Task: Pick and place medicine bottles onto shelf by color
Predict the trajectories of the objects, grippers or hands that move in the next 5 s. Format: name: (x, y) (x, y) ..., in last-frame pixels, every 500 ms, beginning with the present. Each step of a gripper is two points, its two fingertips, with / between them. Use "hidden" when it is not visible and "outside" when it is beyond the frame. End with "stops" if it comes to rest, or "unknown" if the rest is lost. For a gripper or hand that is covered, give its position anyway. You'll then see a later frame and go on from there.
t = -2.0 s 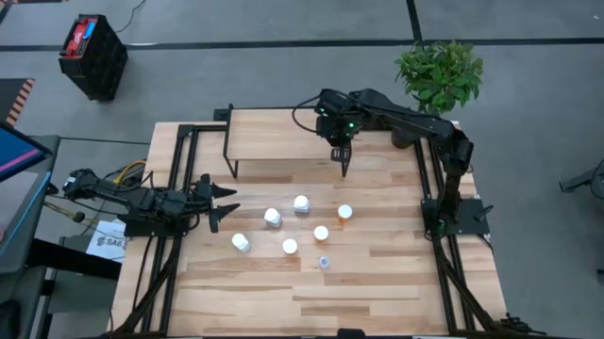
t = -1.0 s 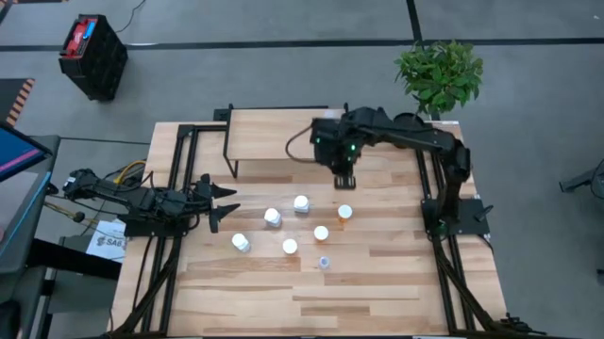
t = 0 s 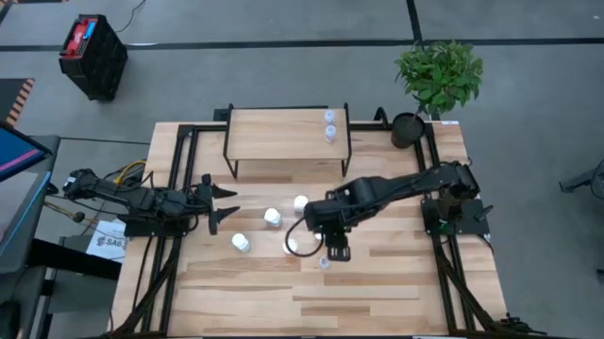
robot's right gripper: (328, 242)/(328, 226) (328, 253)/(332, 236) (324, 262)/(327, 247) (321, 265)/(323, 252) (322, 269)/(324, 252) (322, 270)/(324, 252) (322, 270)/(324, 253) (329, 270)/(333, 253) (332, 271)/(336, 254) (329, 265)/(331, 258) (322, 248)/(325, 240)

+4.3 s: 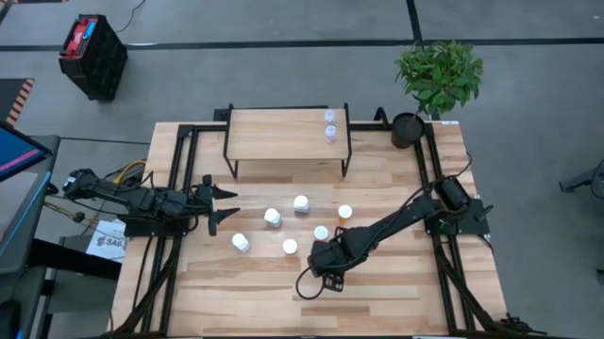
robot's right gripper: (331, 267)/(334, 257) (327, 261)/(330, 253) (320, 204)/(323, 196) (328, 155)/(333, 149) (324, 151)/(328, 145) (329, 148)/(334, 142) (327, 149)/(335, 140) (330, 145)/(338, 137) (331, 150)/(338, 142) (364, 181)/(366, 172) (353, 210)/(357, 204)

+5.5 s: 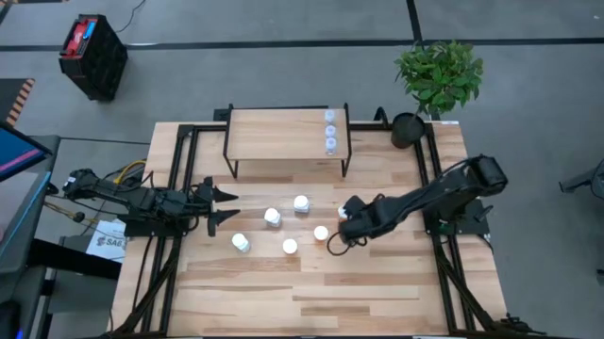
orange pill bottle with white cap: (344, 214) (339, 211) (327, 207) (321, 205) (321, 205) (321, 205) (321, 205) hidden (321, 205) stops
robot's right gripper: (358, 218)/(362, 214) (354, 210)/(358, 206) (330, 202)/(334, 198) (346, 201)/(349, 196) (368, 197)/(372, 192) (362, 201)/(365, 195) (342, 212)/(346, 196) (338, 204)/(338, 187) (349, 206)/(351, 189) (325, 210)/(328, 193) (324, 213)/(325, 196)

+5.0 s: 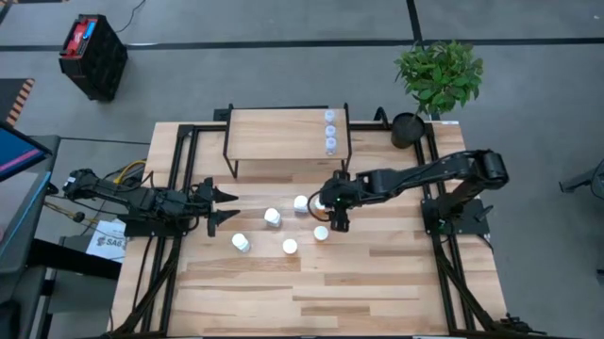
orange pill bottle with white cap: (321, 205) (321, 205) (321, 205) (321, 205) (321, 205) (321, 205) hidden hidden (294, 175) (288, 120) (289, 117)
robot's right gripper: (324, 213)/(325, 196) (319, 210)/(322, 193) (318, 210)/(322, 189) (318, 210)/(322, 191) (319, 213)/(323, 194) (317, 211)/(320, 194) (318, 210)/(320, 195) (317, 206)/(319, 194) (294, 183)/(294, 168) (286, 127)/(288, 113) (287, 99)/(292, 85)

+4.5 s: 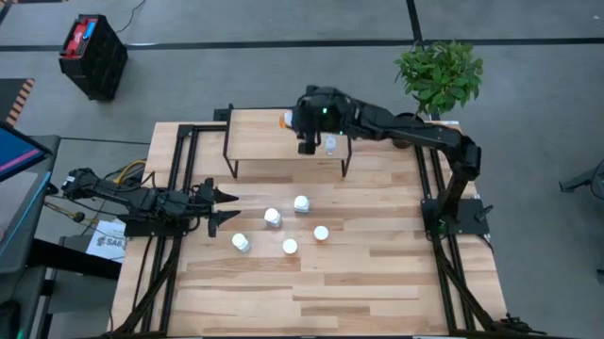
robot's right gripper: (286, 127)/(288, 113) (287, 99)/(292, 85) (273, 105)/(277, 93) (289, 115)/(292, 104) (293, 120)/(296, 110) (293, 119)/(295, 108) (293, 121)/(296, 108) (292, 123)/(295, 110) (290, 127)/(293, 110) (285, 125)/(287, 107) (318, 175)/(318, 155)

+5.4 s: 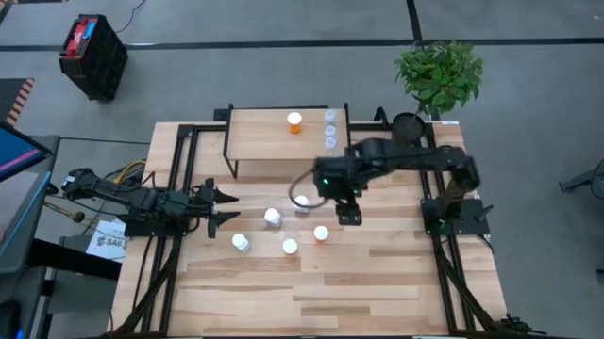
robot's right gripper: (339, 213)/(338, 192) (327, 239)/(328, 220) (323, 237)/(324, 219) (321, 239)/(322, 221) (318, 242)/(319, 224) (316, 241)/(317, 224) (316, 242)/(316, 224) (316, 243)/(316, 225) (315, 242)/(315, 226) (314, 235)/(313, 223) (290, 172)/(290, 159)

